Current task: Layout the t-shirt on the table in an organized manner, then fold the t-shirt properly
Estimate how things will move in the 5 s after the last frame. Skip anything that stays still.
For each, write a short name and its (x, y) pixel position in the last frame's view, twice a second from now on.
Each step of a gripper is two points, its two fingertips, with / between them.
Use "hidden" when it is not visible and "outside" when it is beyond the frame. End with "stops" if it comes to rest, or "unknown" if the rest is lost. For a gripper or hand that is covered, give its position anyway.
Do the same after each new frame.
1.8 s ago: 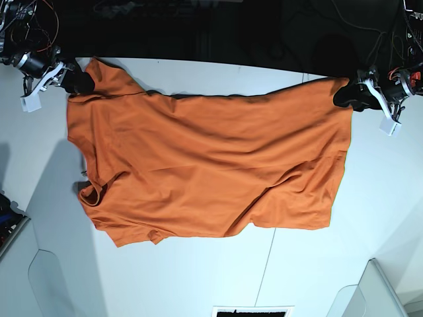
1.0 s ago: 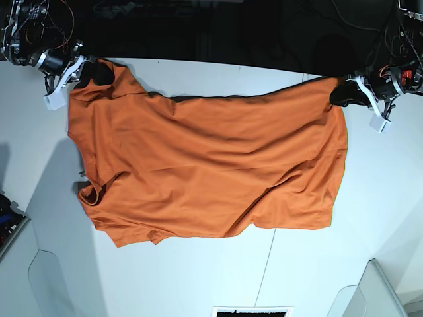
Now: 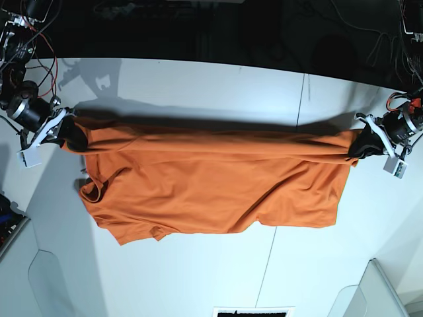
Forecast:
orange t-shirt: (206, 180) (205, 181) (204, 182) (204, 182) (202, 176) (196, 163) (191, 150) (187, 140) (184, 137) stops
robot's left gripper: (349, 158)/(348, 157) (343, 165)/(330, 159) (386, 152)/(376, 152) (372, 125)/(359, 127) (358, 140)/(343, 141) (335, 149)/(331, 149) (334, 128)/(332, 128) (331, 111)/(325, 108) (346, 114)/(333, 108) (362, 169)/(347, 161) (355, 196)/(342, 195)
robot's right gripper: (81, 152)/(80, 152) (82, 165)/(68, 164) (28, 150)/(18, 143) (27, 128)/(17, 120) (68, 134)/(59, 126) (97, 144)/(96, 144) (71, 112)/(70, 112) (60, 94)/(59, 94) (33, 101)/(20, 98) (12, 162)/outside (50, 199)/(38, 191)

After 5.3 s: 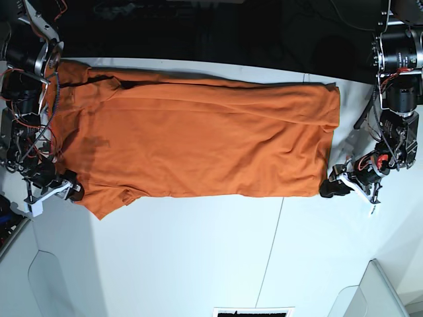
orange t-shirt: (184, 137) (184, 137) (183, 137) (183, 130) (185, 114) (182, 108) (181, 108) (181, 108) (181, 108) (180, 108) (180, 111)
robot's left gripper: (335, 194)/(322, 194) (312, 187)/(308, 186) (320, 183)/(319, 183) (320, 173)/(319, 173) (336, 161)/(335, 160) (328, 125)/(322, 120) (351, 147)/(344, 142) (347, 125)/(337, 124) (331, 116)/(321, 116) (317, 118)/(307, 117) (317, 130)/(314, 130)
robot's right gripper: (74, 198)/(62, 191) (81, 204)/(76, 202) (71, 212)/(70, 211) (70, 202)/(69, 201) (60, 162)/(59, 162) (51, 137)/(49, 137) (25, 158)/(14, 157) (72, 147)/(69, 147) (78, 125)/(78, 125) stops

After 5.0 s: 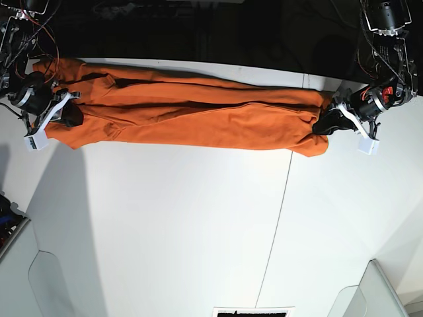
orange t-shirt: (180, 111) (201, 120) (181, 117) (165, 114) (165, 114) (165, 114) (158, 117) (149, 126) (176, 135) (179, 134) (179, 130)
robot's left gripper: (317, 130)/(314, 130) (341, 156)/(339, 156) (308, 168)/(305, 165) (207, 134)/(200, 125) (194, 135)/(179, 119) (193, 133)/(179, 118) (230, 148)/(216, 136) (252, 141)/(237, 131) (235, 132)/(222, 126) (235, 135)/(222, 129) (259, 141)/(248, 134)
robot's right gripper: (78, 128)/(78, 128) (80, 130)/(79, 130) (79, 133)/(79, 133) (75, 132)/(74, 132) (64, 108)/(49, 106) (112, 108)/(96, 106) (91, 119)/(90, 119) (55, 141)/(54, 141) (179, 144)/(178, 144) (220, 140)/(201, 155) (209, 167)/(189, 182)

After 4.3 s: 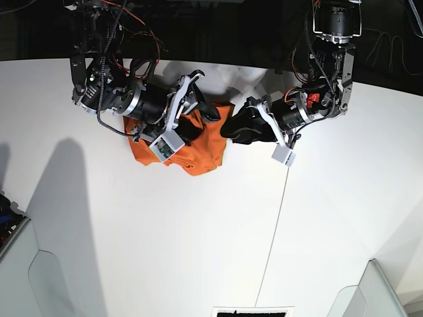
orange t-shirt: (178, 135) (179, 132) (179, 128) (181, 126) (184, 126) (183, 125) (188, 124) (200, 124) (203, 124) (208, 142) (214, 162)
robot's left gripper: (235, 134)/(221, 127) (241, 137)/(230, 131) (259, 144)/(254, 135) (204, 107)/(199, 97) (225, 125)/(219, 116) (204, 117)/(199, 108) (221, 140)/(215, 133) (233, 197)/(226, 191) (236, 140)/(234, 135) (220, 124)/(218, 121) (225, 170)/(222, 167)
robot's right gripper: (215, 126)/(196, 140) (220, 163)/(200, 180) (137, 182)/(137, 182) (170, 159)/(169, 159) (232, 178)/(232, 178) (186, 209)/(186, 210) (162, 167)/(161, 168) (175, 140)/(174, 140) (135, 166)/(134, 166) (136, 159)/(136, 159) (142, 146)/(142, 146)

